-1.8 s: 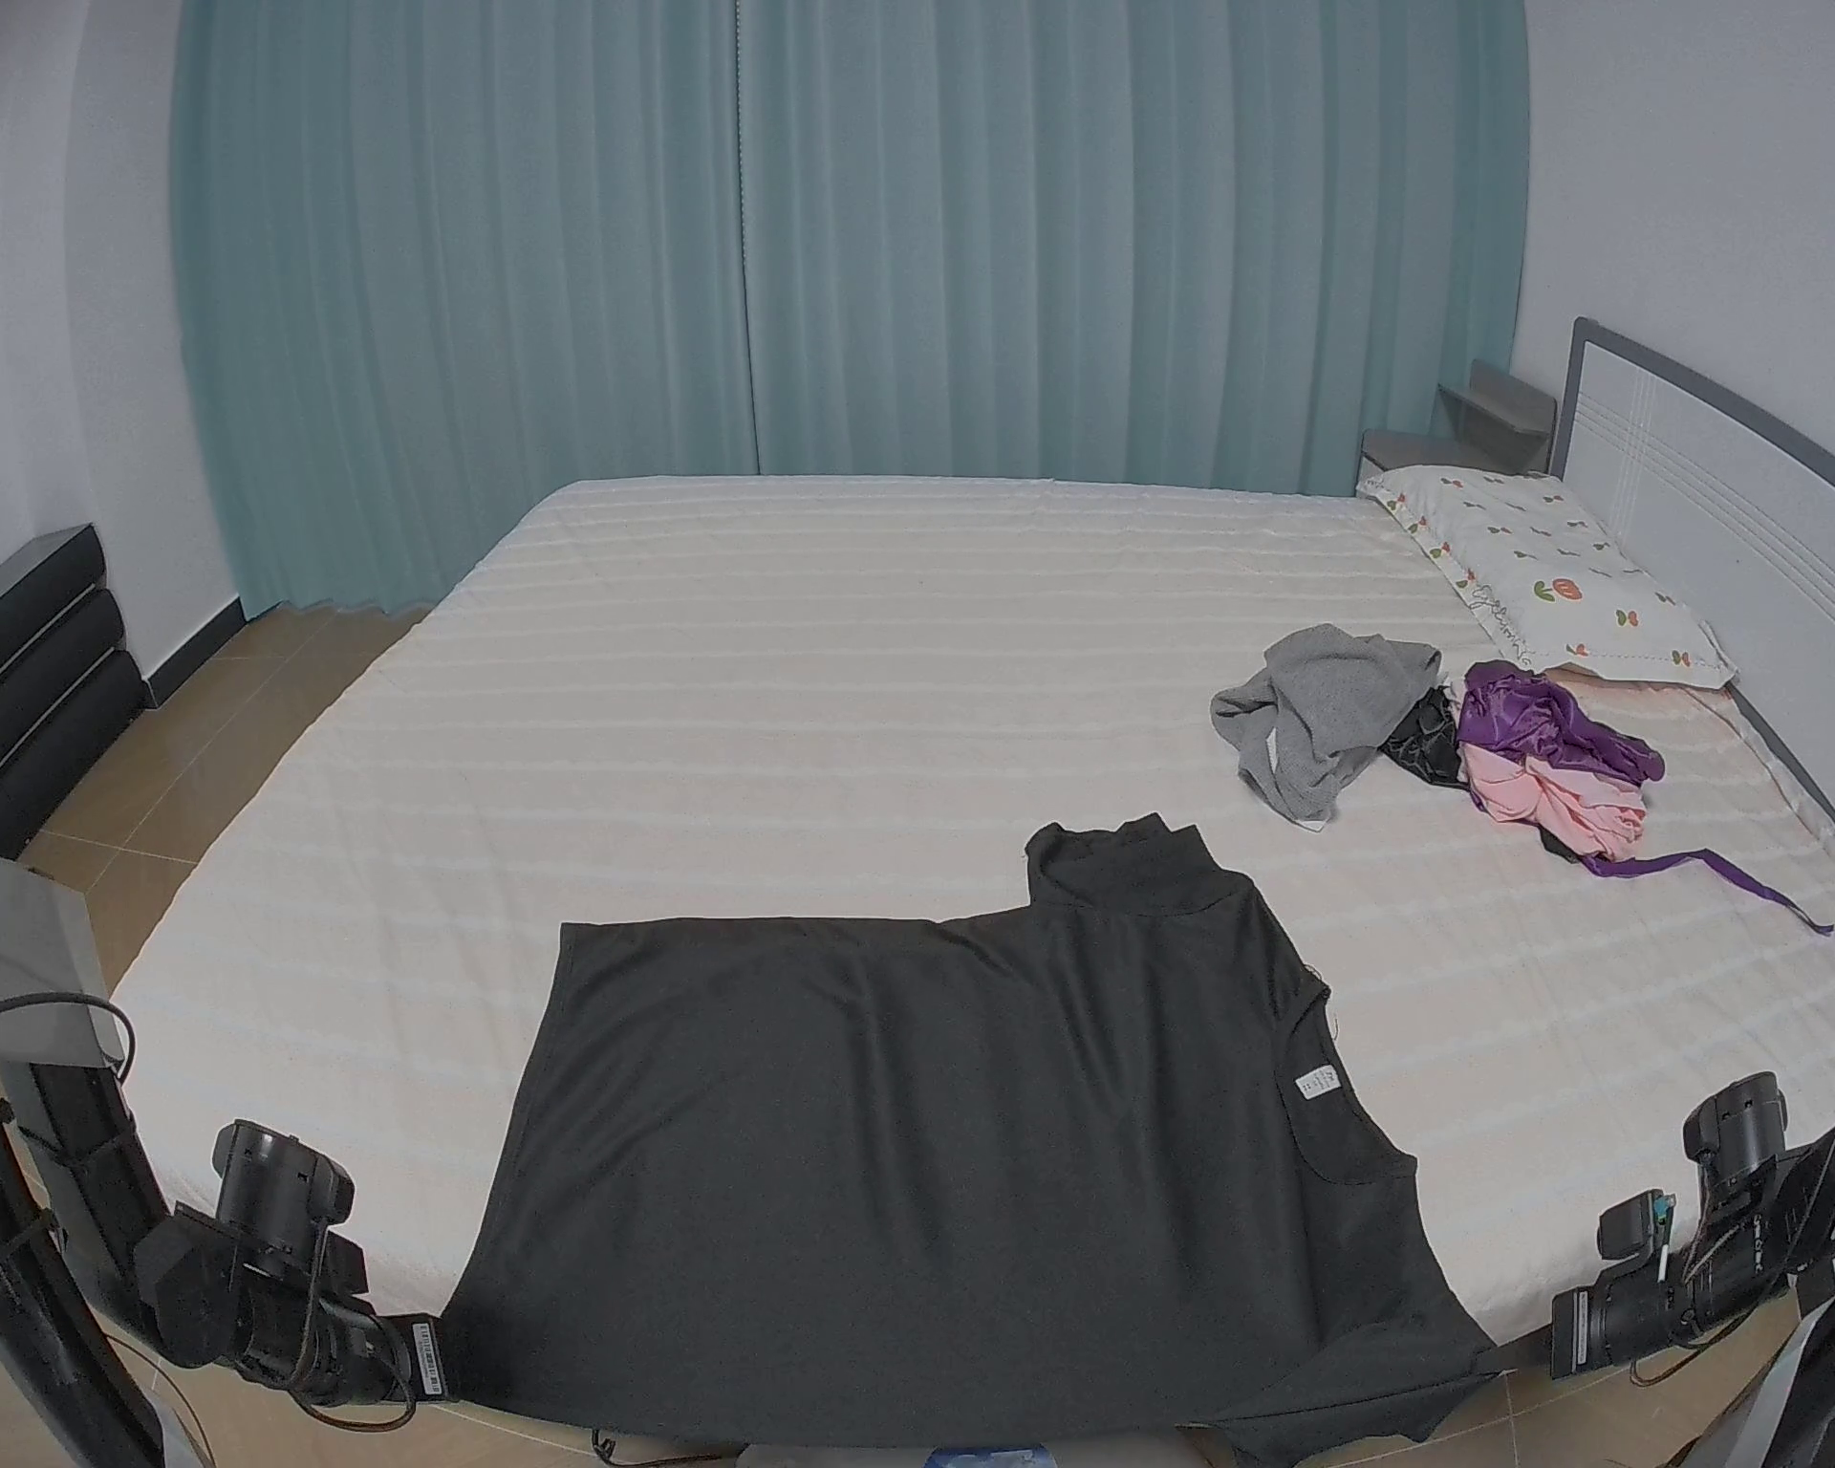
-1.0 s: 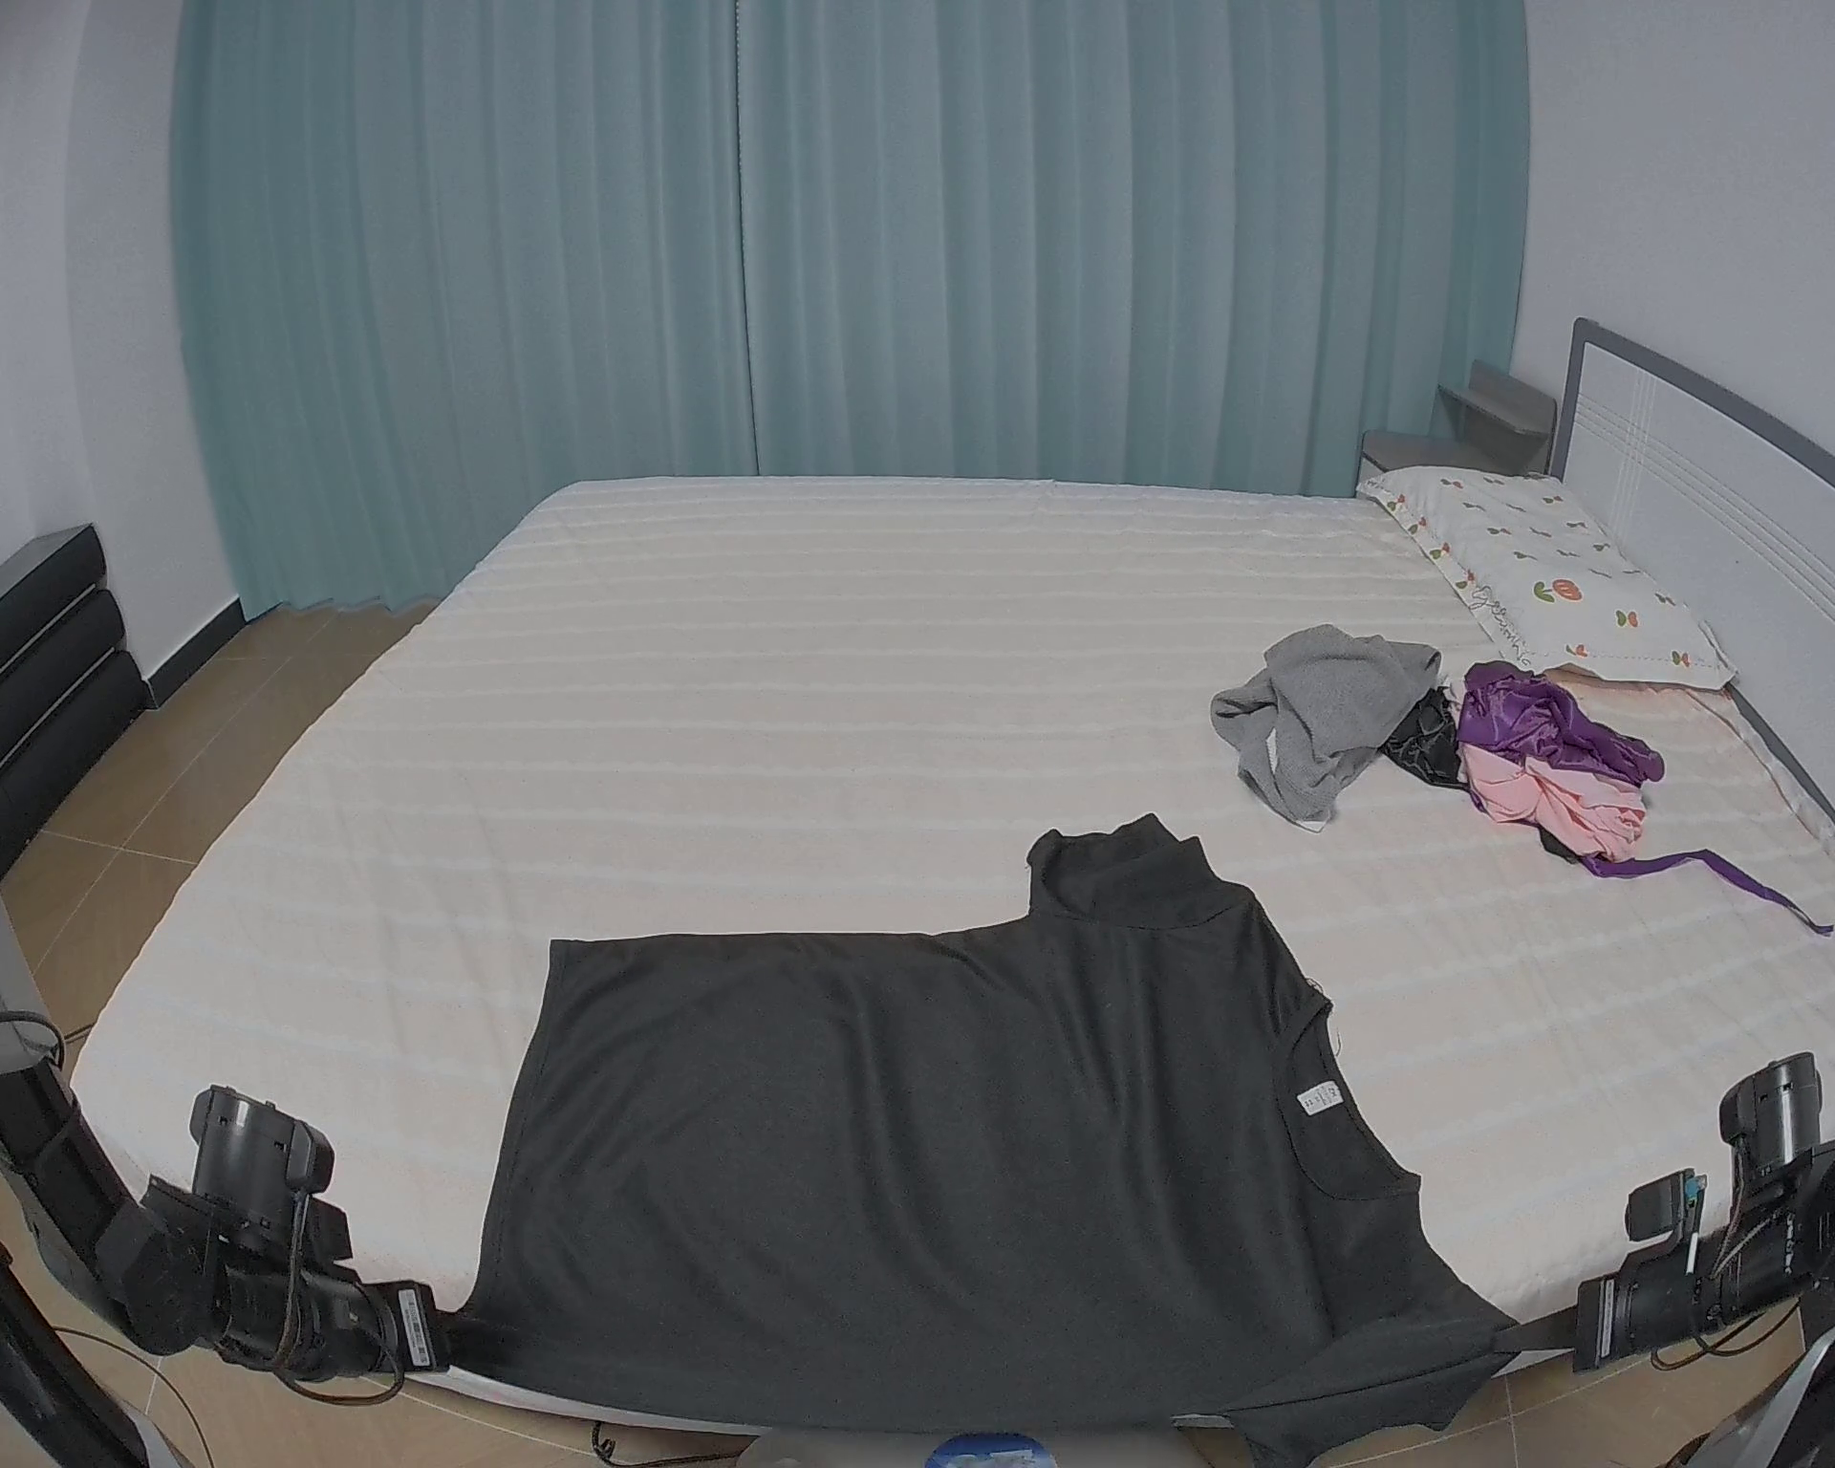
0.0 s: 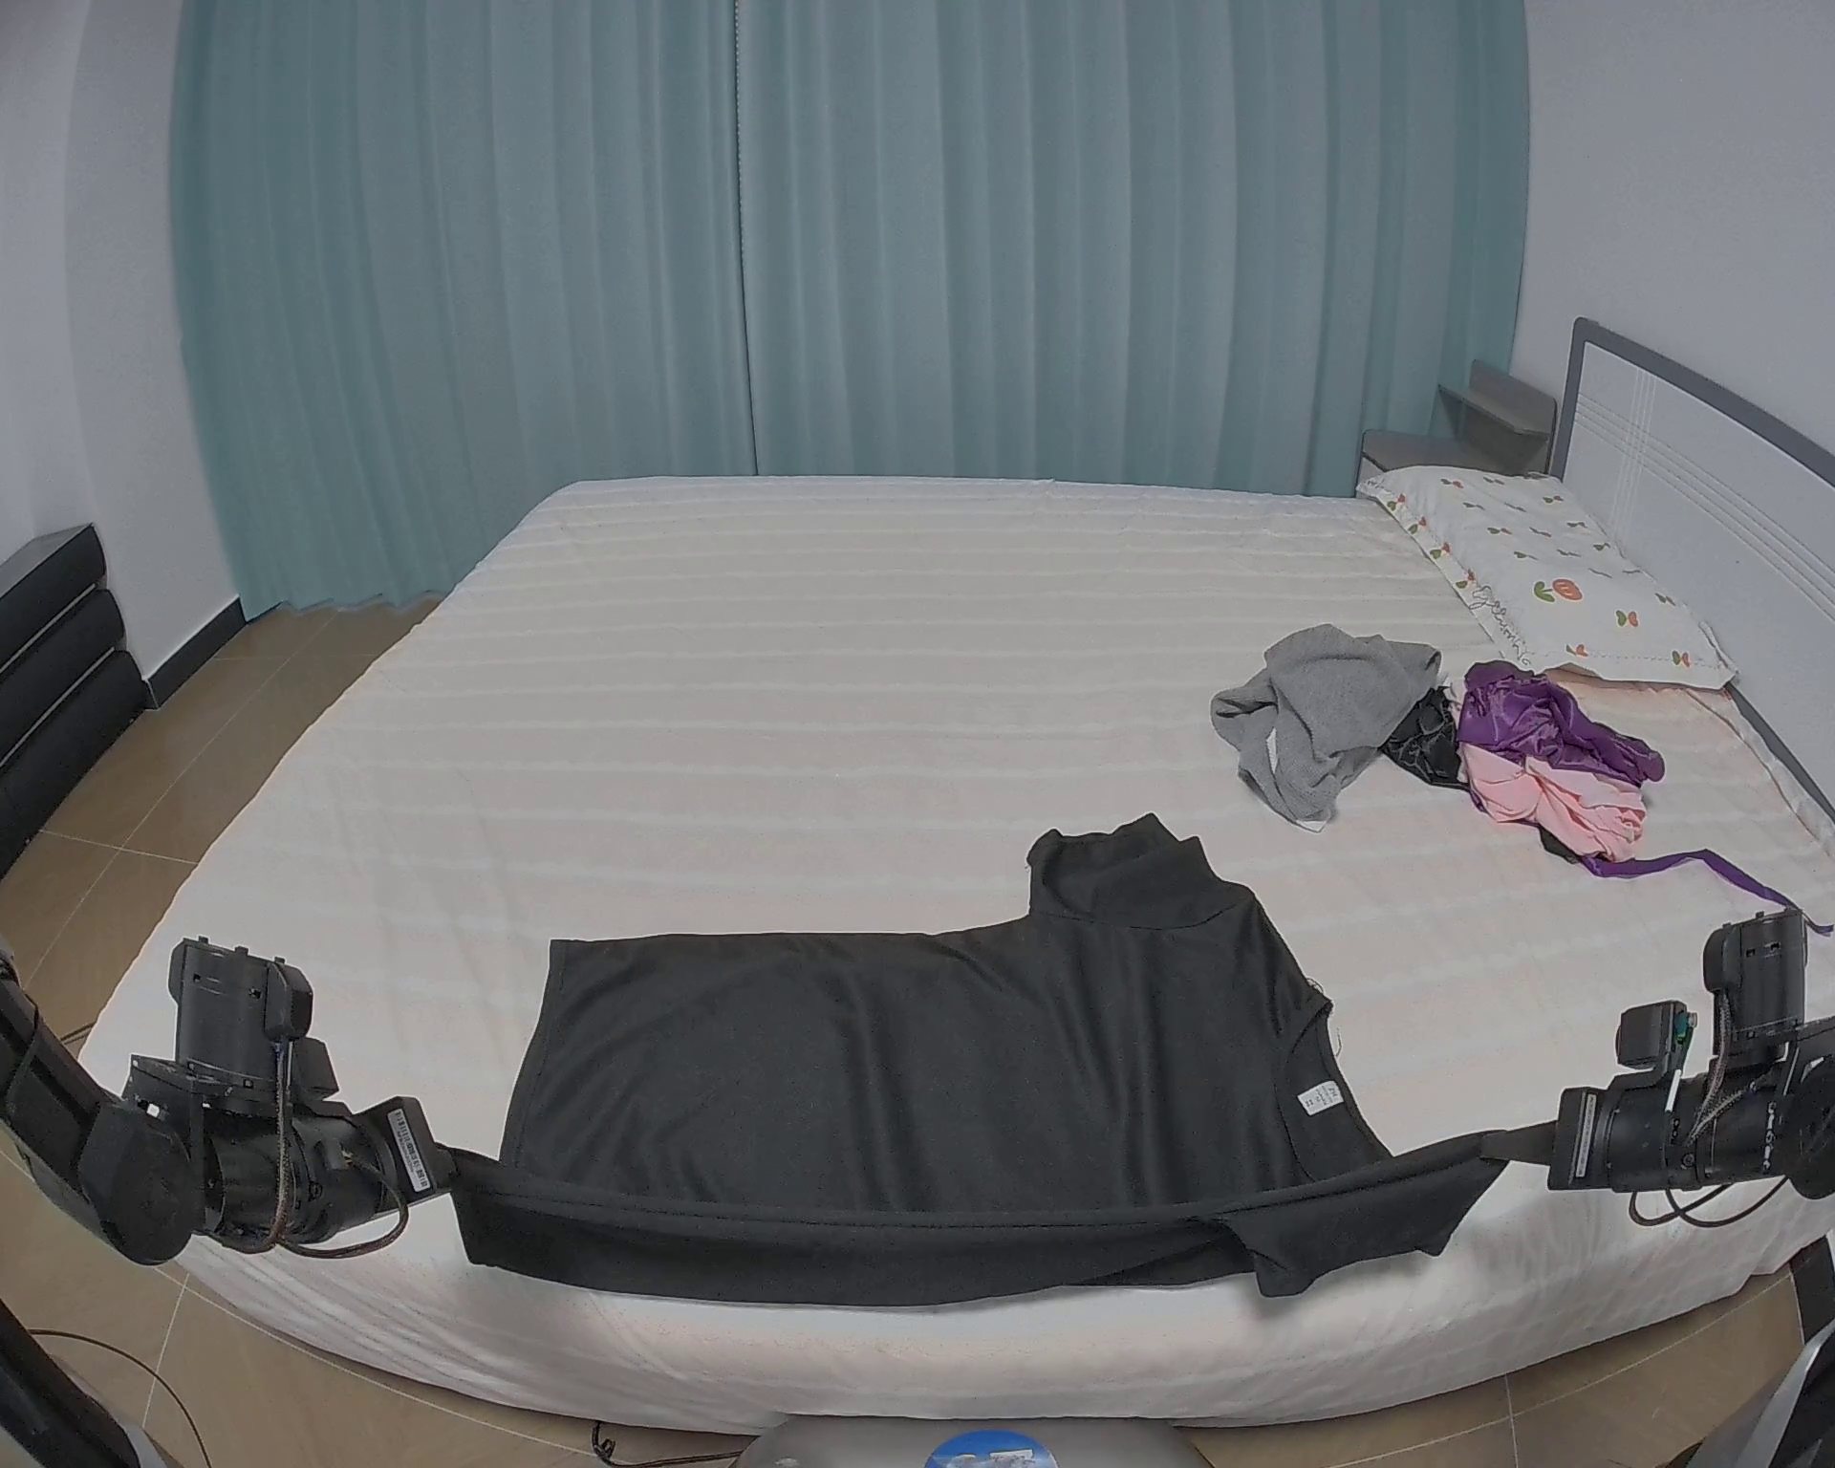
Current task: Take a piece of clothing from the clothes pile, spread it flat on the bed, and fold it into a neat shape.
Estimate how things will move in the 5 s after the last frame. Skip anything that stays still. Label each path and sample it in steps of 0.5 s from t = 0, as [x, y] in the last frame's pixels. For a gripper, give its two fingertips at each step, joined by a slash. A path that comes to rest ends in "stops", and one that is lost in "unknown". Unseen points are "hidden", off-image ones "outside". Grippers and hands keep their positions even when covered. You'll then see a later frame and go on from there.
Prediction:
robot's left gripper: [437, 1170]/[445, 1167] [416, 1175]/[425, 1172] [417, 1239]/[426, 1238] [424, 1281]/[432, 1280] [461, 1170]/[469, 1167] [495, 1128]/[503, 1125] [480, 1120]/[488, 1117] [508, 1127]/[515, 1123] [499, 1146]/[564, 1113] [493, 1135]/[576, 1060] [487, 1146]/[567, 1064]
robot's right gripper: [1488, 1149]/[1492, 1149] [1496, 1170]/[1501, 1170] [1495, 1237]/[1500, 1237] [1491, 1271]/[1496, 1271] [1465, 1170]/[1470, 1170] [1425, 1125]/[1430, 1126] [1410, 1100]/[1414, 1101] [1391, 1098]/[1395, 1099] [1352, 1102]/[1388, 1109] [1328, 1098]/[1402, 1133] [1329, 1082]/[1394, 1135]

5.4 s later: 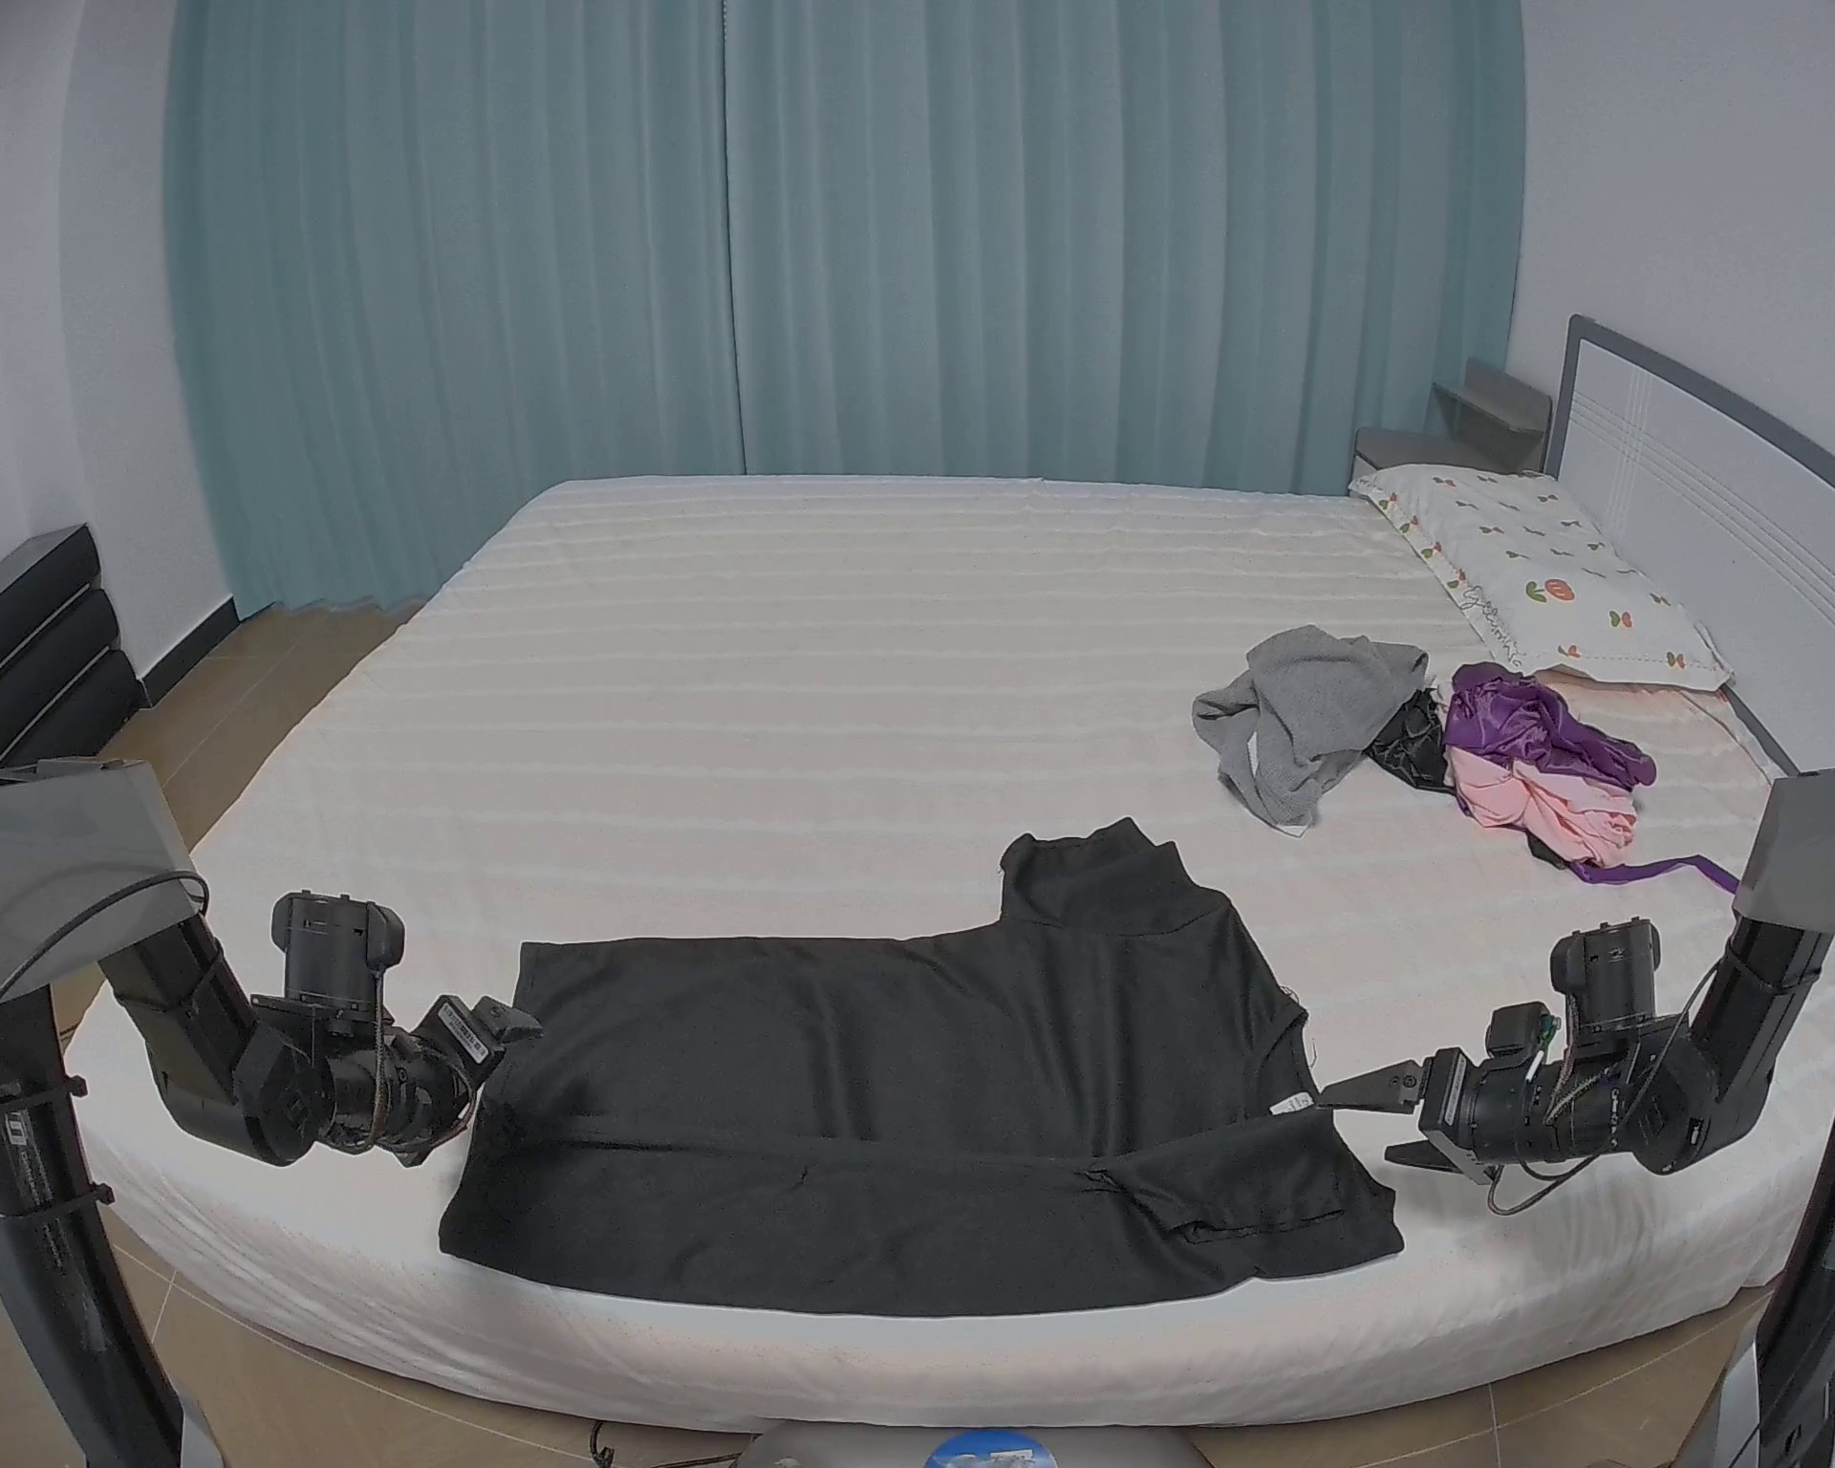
black T-shirt: [915, 1110] [915, 1110] [915, 1110] [915, 1110] [915, 1087] [915, 1069] stops
robot's left gripper: [462, 1124]/[534, 1034] [454, 1117]/[523, 1024] [456, 1124]/[525, 1032] [470, 1143]/[543, 1050] [494, 1178]/[570, 1083] stops
robot's right gripper: [1323, 1100]/[1389, 1153] [1317, 1113]/[1383, 1165] [1317, 1117]/[1384, 1169] [1296, 1114]/[1368, 1162] [1244, 1179]/[1317, 1236] [1205, 1115]/[1275, 1181] [1199, 1132]/[1280, 1196] [1209, 1138]/[1266, 1178] [1248, 1151]/[1253, 1155] [1258, 1177]/[1268, 1184] [1263, 1113]/[1346, 1181]

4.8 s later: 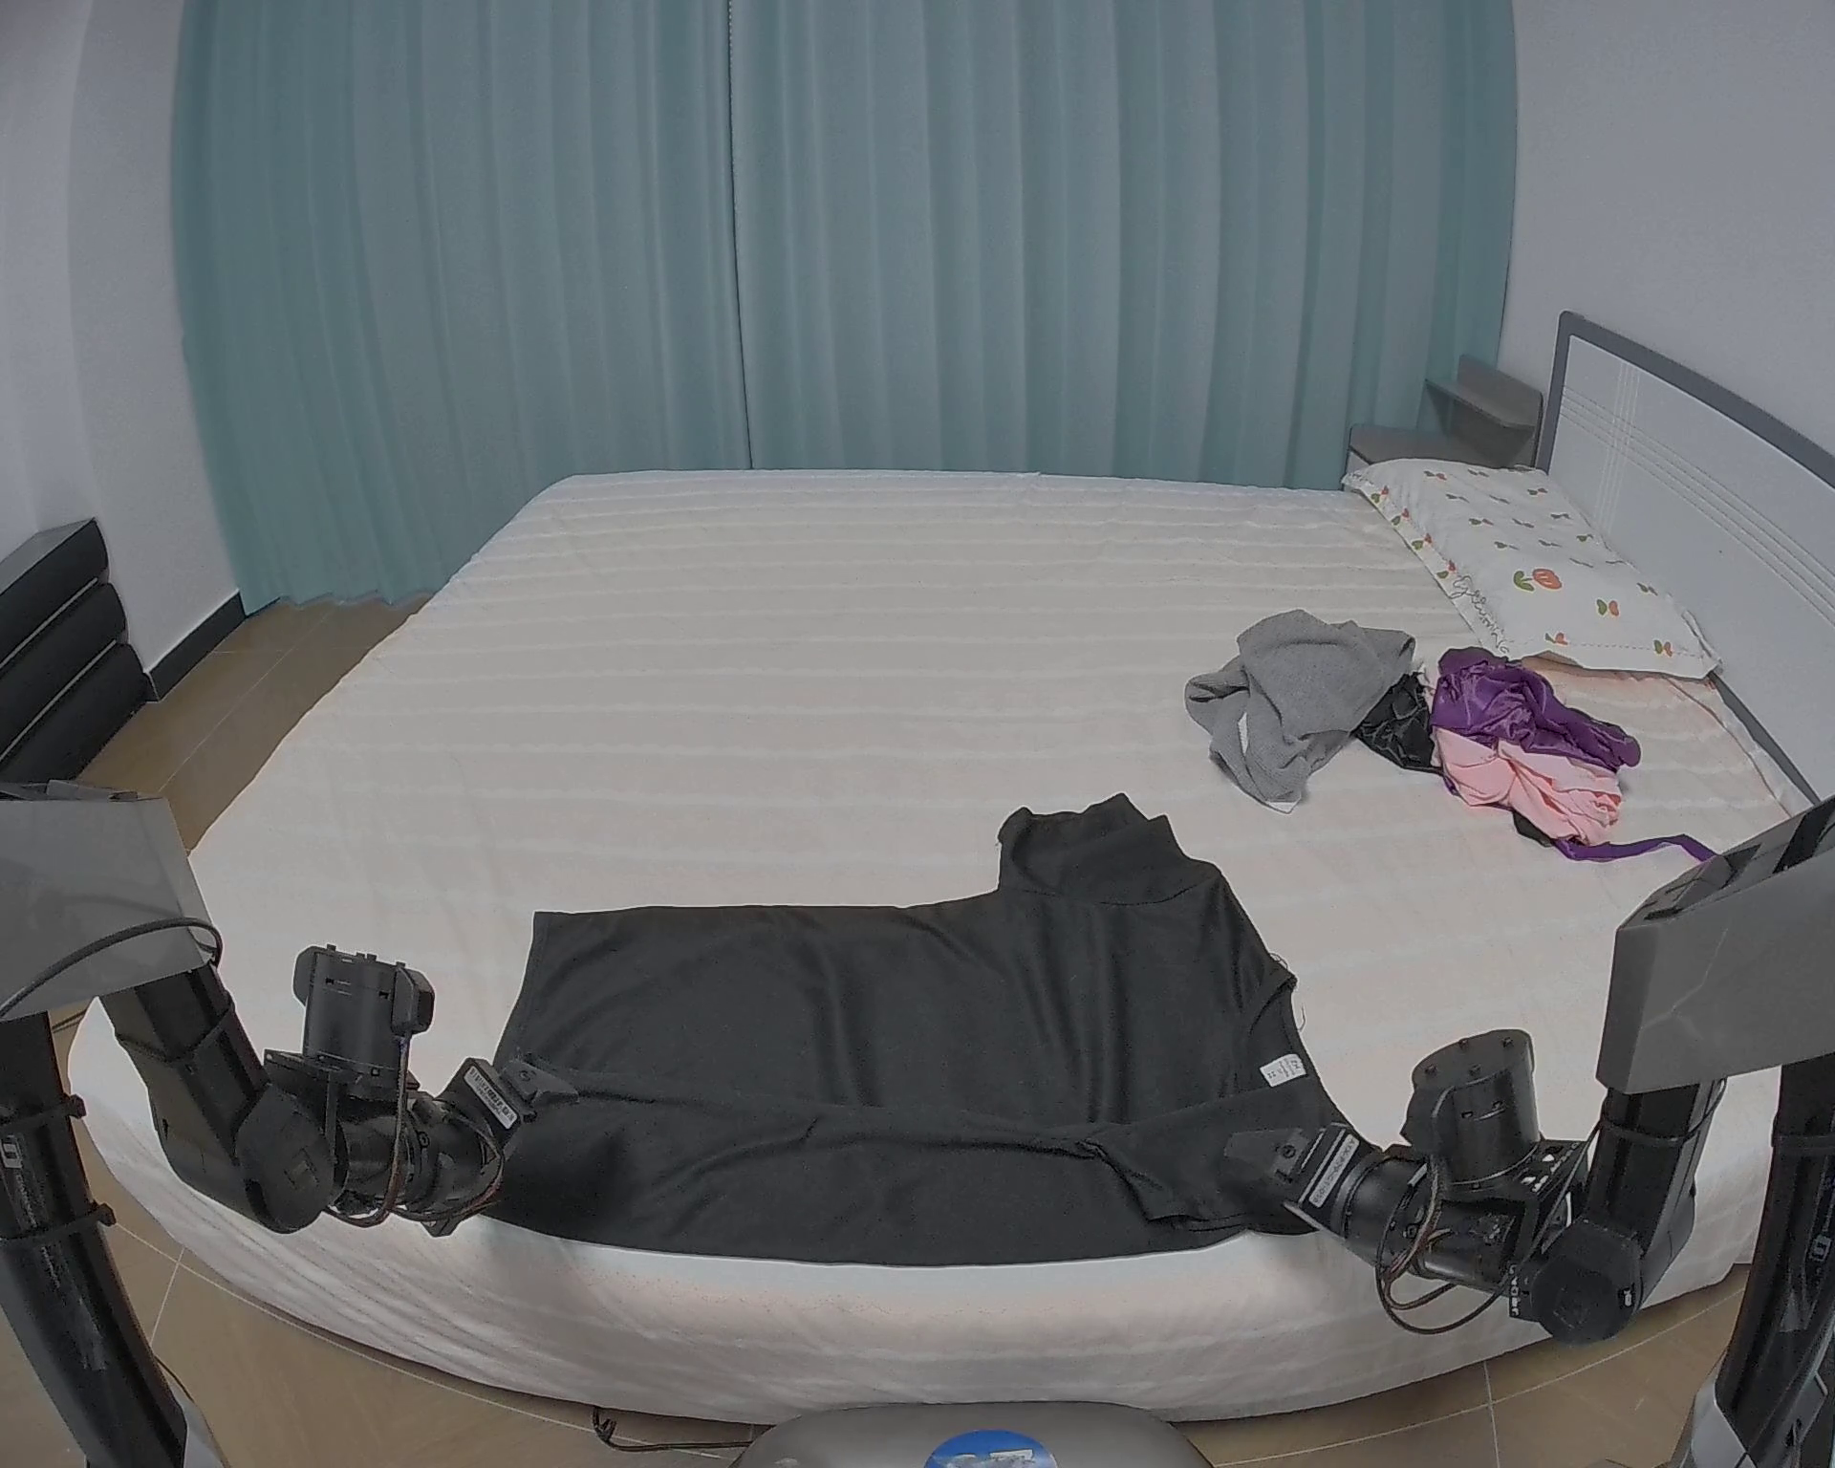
black T-shirt: [915, 1067] [916, 1077] [917, 1107] [917, 1130] stops
robot's left gripper: [497, 1193]/[571, 1099] [489, 1175]/[561, 1079] [479, 1167]/[547, 1070] [495, 1169]/[566, 1074] [504, 1140]/[578, 1049] [446, 1139]/[509, 1044] [443, 1132]/[502, 1033] [441, 1122]/[501, 1023] [480, 985]/[552, 907] [503, 976]/[580, 914] [533, 954]/[537, 950]
robot's right gripper: [1240, 1146]/[1324, 1210] [1284, 1028]/[1357, 1103] [1283, 1004]/[1349, 1082] [1280, 1024]/[1346, 1101] [1274, 1028]/[1341, 1105] [1278, 1035]/[1343, 1112] [1294, 1025]/[1356, 1107] [1303, 1022]/[1363, 1105] [1295, 1034]/[1351, 1117] [1290, 1047]/[1345, 1129] [1283, 1018]/[1349, 1088]

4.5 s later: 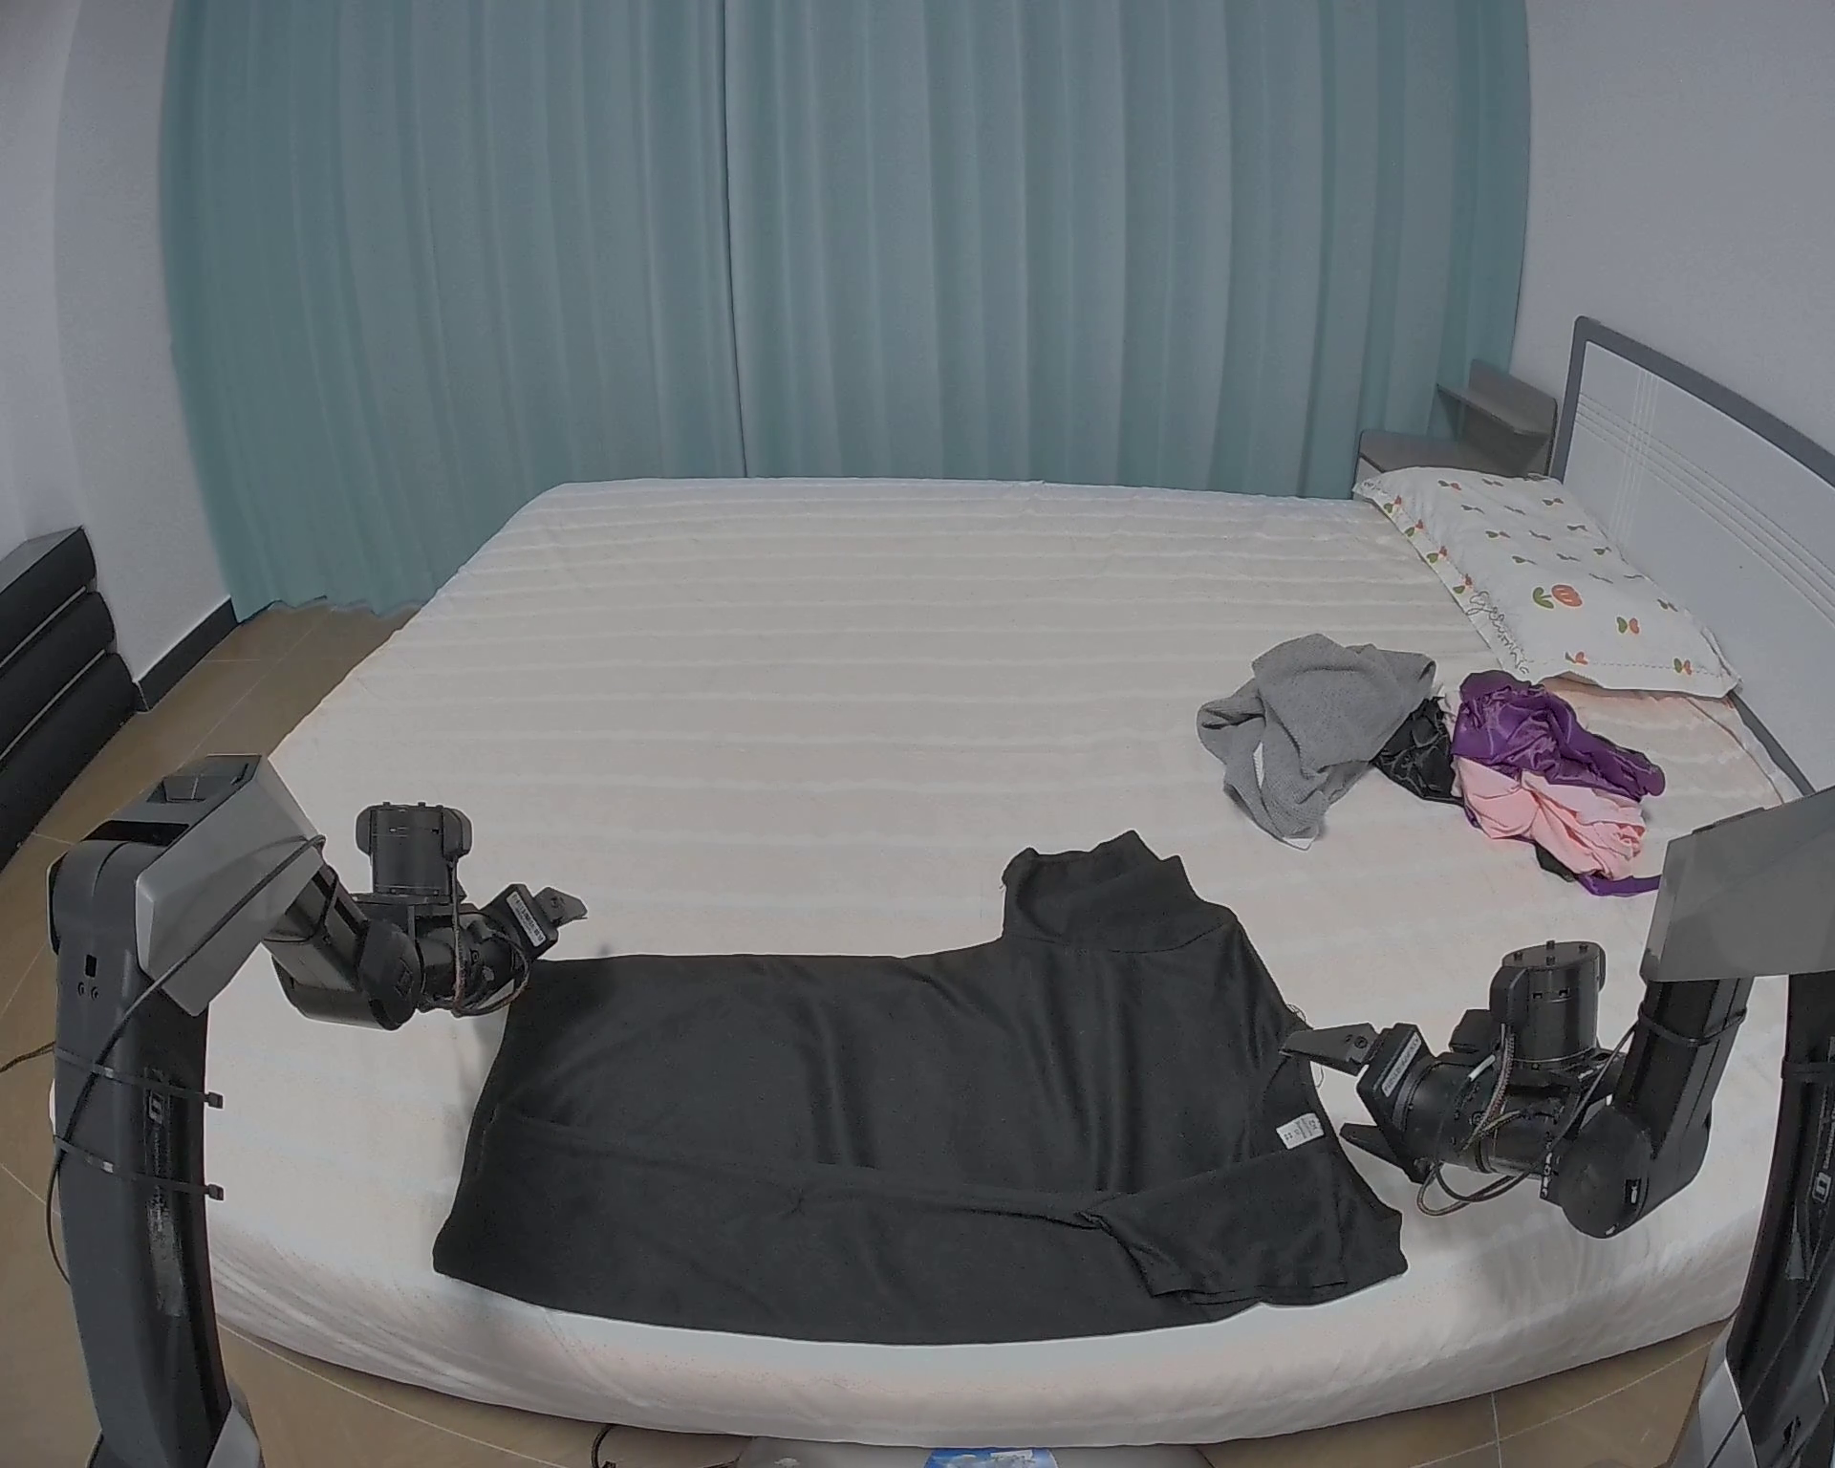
robot's left gripper: [503, 976]/[580, 914] [533, 954]/[537, 950] [519, 934]/[522, 930] [515, 936]/[519, 932] [516, 939]/[520, 935] [512, 933]/[516, 929] [489, 914]/[492, 909] [472, 895]/[476, 890] [472, 907]/[476, 902] [476, 920]/[480, 915] [474, 962]/[478, 958]
robot's right gripper: [1290, 1047]/[1345, 1129] [1283, 1018]/[1349, 1088] [1207, 897]/[1288, 947] [1162, 864]/[1245, 905] [1175, 886]/[1233, 911] [1218, 906]/[1223, 908] [1242, 866]/[1247, 869] [1254, 846]/[1259, 849] [1259, 876]/[1264, 879] [1276, 913]/[1281, 916] [1279, 959]/[1284, 962]

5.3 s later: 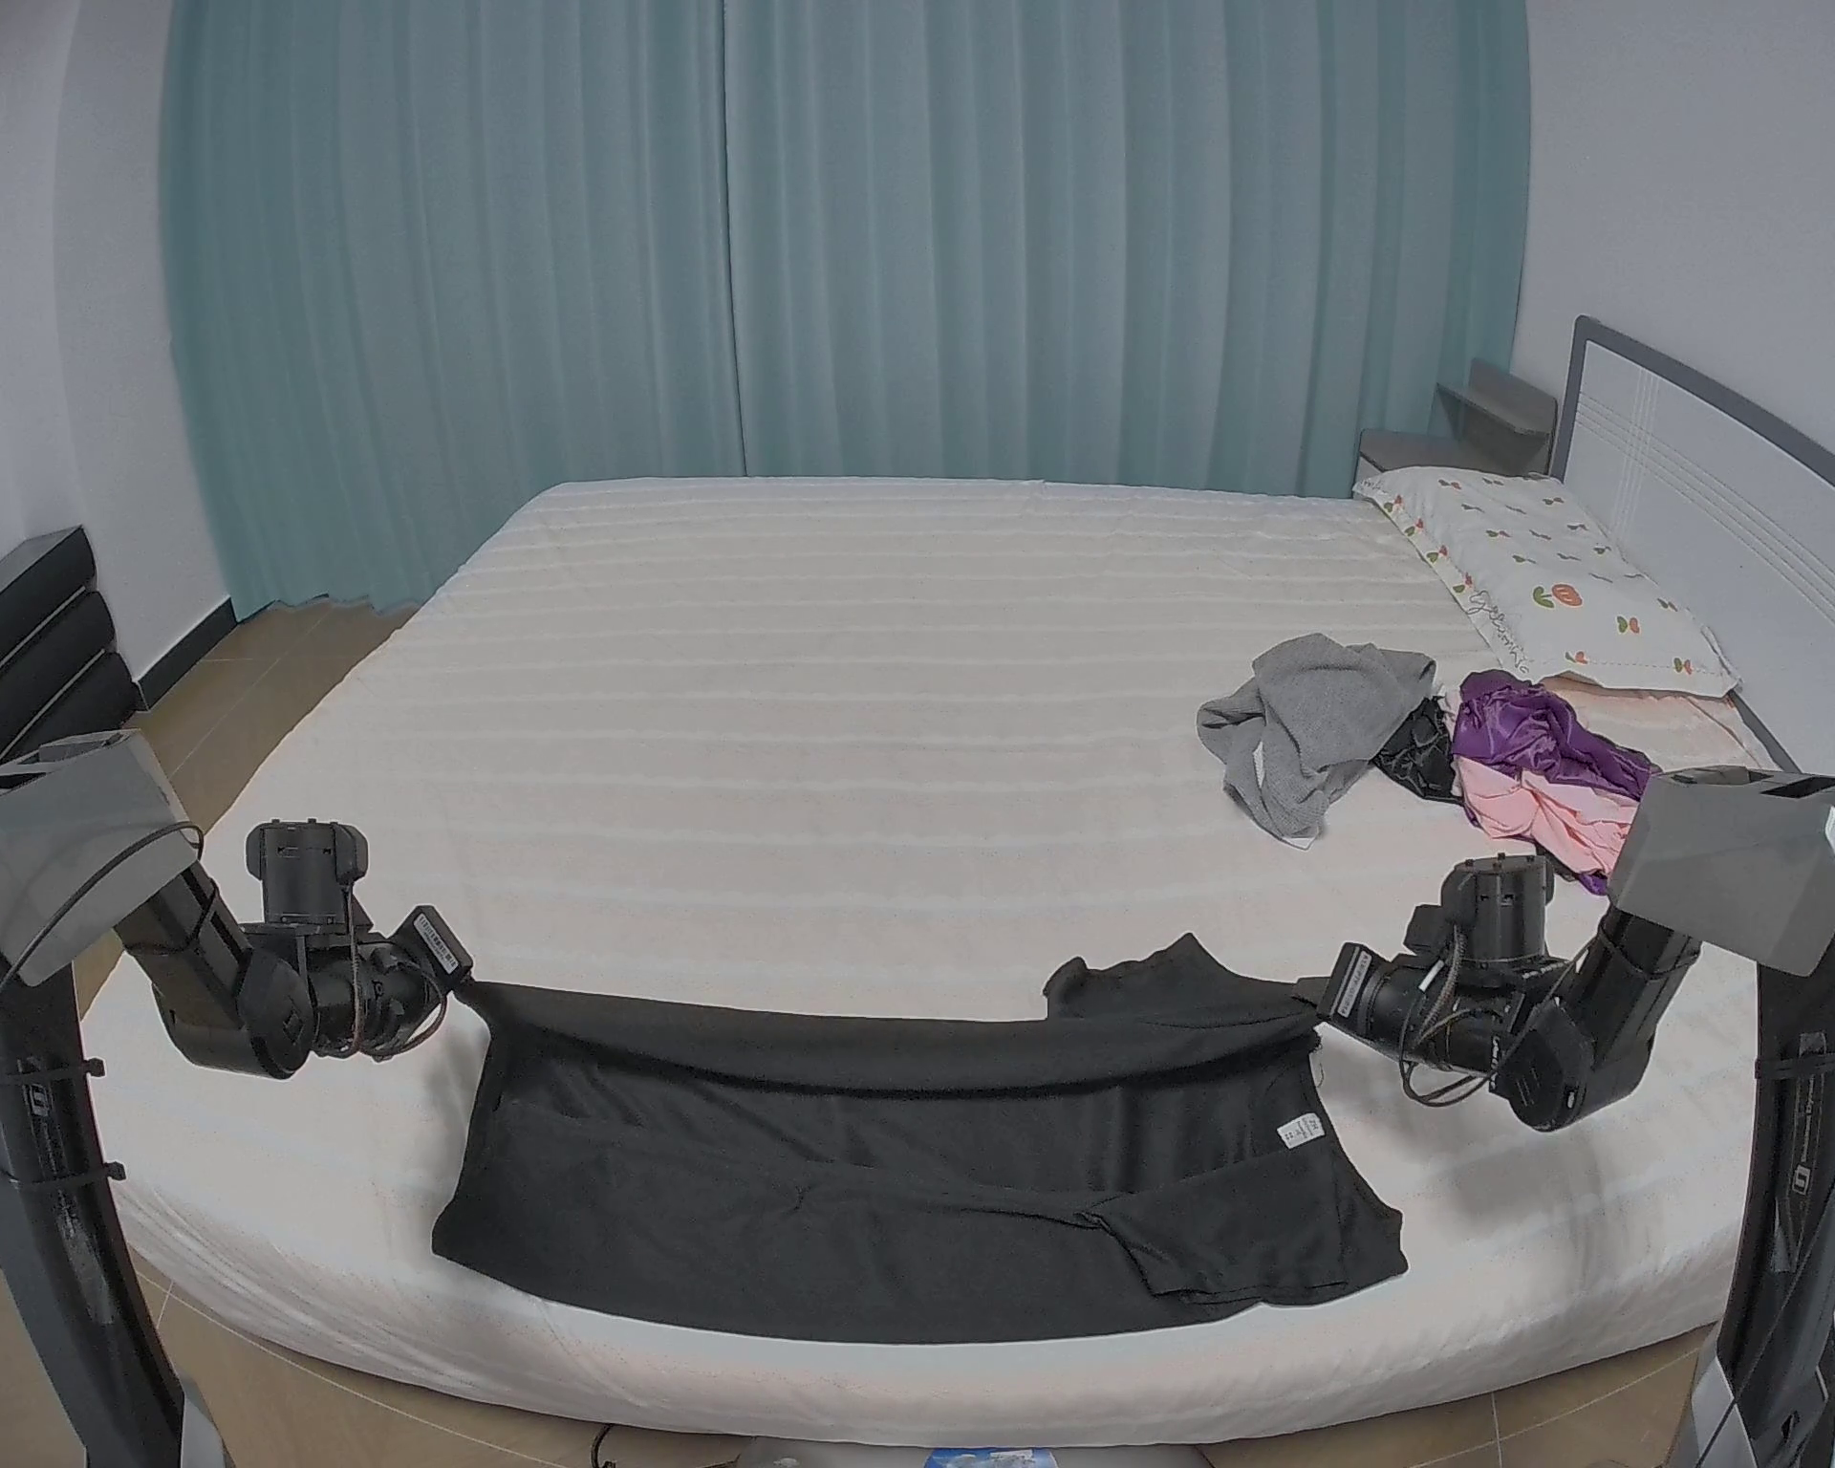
robot's left gripper: [462, 977]/[466, 973] [455, 1055]/[459, 1051] [436, 1131]/[488, 1087] [436, 1044]/[509, 970] [493, 1028]/[521, 1002] [490, 1024]/[494, 1020] [489, 1023]/[493, 1018] [488, 1019]/[493, 1014] [456, 1066]/[521, 984] [454, 1092]/[522, 1009] [437, 1158]/[508, 1078]
robot's right gripper: [1300, 988]/[1305, 991] [1328, 1062]/[1333, 1064] [1293, 1104]/[1362, 1124] [1274, 1030]/[1351, 1067] [1243, 1021]/[1321, 1062] [1251, 1021]/[1320, 1061] [1309, 1026]/[1314, 1029] [1303, 1011]/[1335, 1032] [1285, 987]/[1352, 1042] [1298, 1019]/[1366, 1076] [1307, 1071]/[1375, 1133]

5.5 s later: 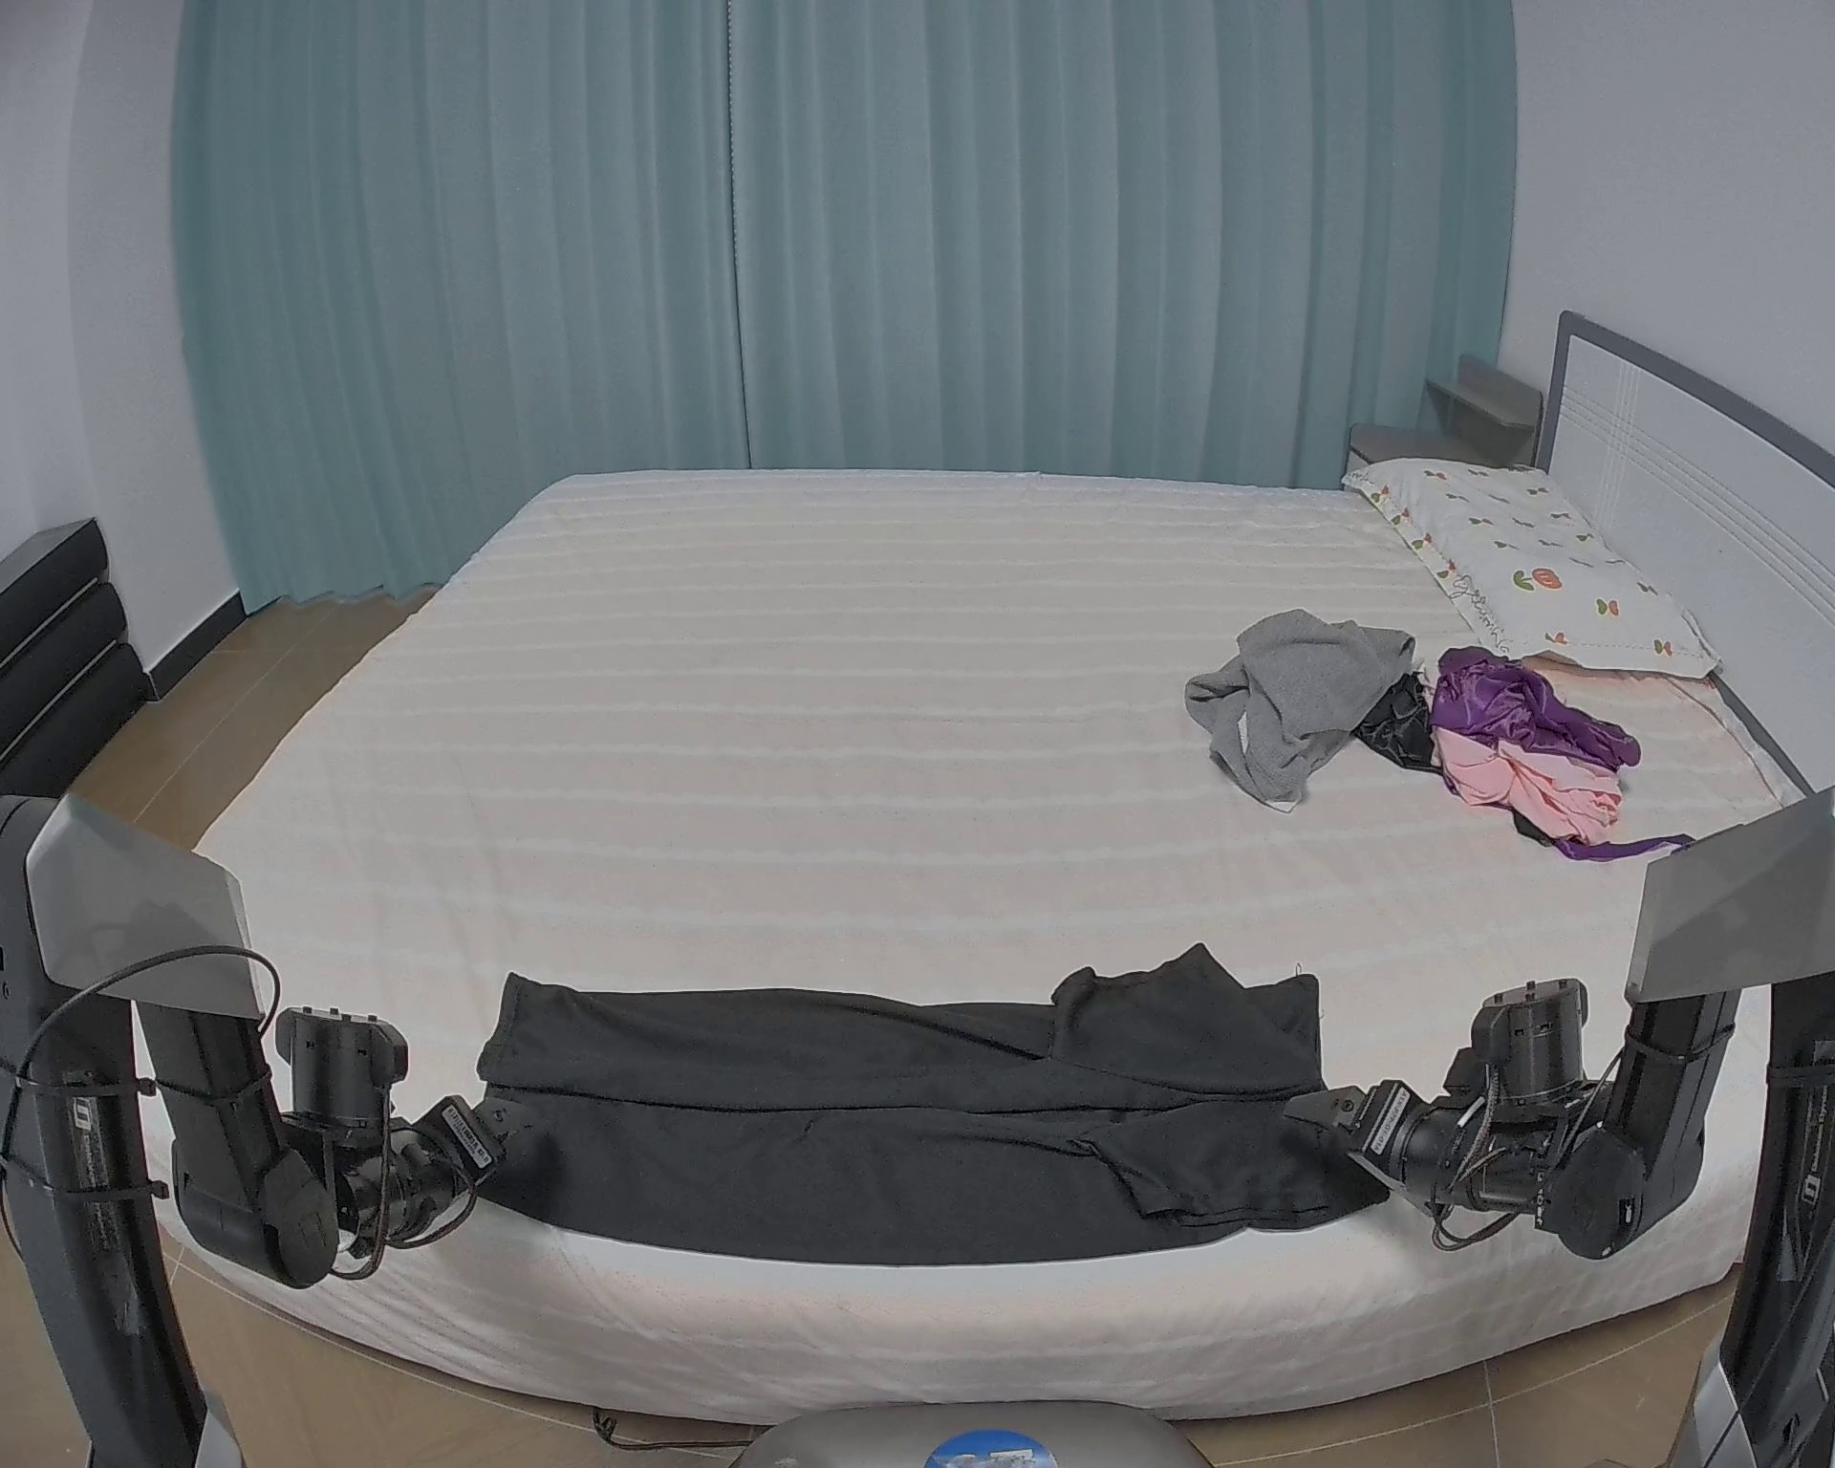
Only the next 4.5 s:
robot's left gripper: [438, 1187]/[522, 1119] [471, 1165]/[477, 1160] [467, 1160]/[473, 1156] [457, 1150]/[463, 1146] [439, 1138]/[444, 1133] [446, 1181]/[452, 1177] [398, 1161]/[485, 1097] [429, 1047]/[504, 966] [444, 1062]/[510, 977] [444, 1066]/[510, 981]
robot's right gripper: [1293, 1109]/[1369, 1169] [1296, 1146]/[1383, 1198] [1283, 1156]/[1373, 1203] [1334, 1175]/[1341, 1178] [1357, 1185]/[1364, 1188] [1353, 1230]/[1363, 1233] [1331, 1106]/[1418, 1150] [1268, 1068]/[1355, 1107] [1213, 1062]/[1304, 1097] [1264, 1096]/[1275, 1099]

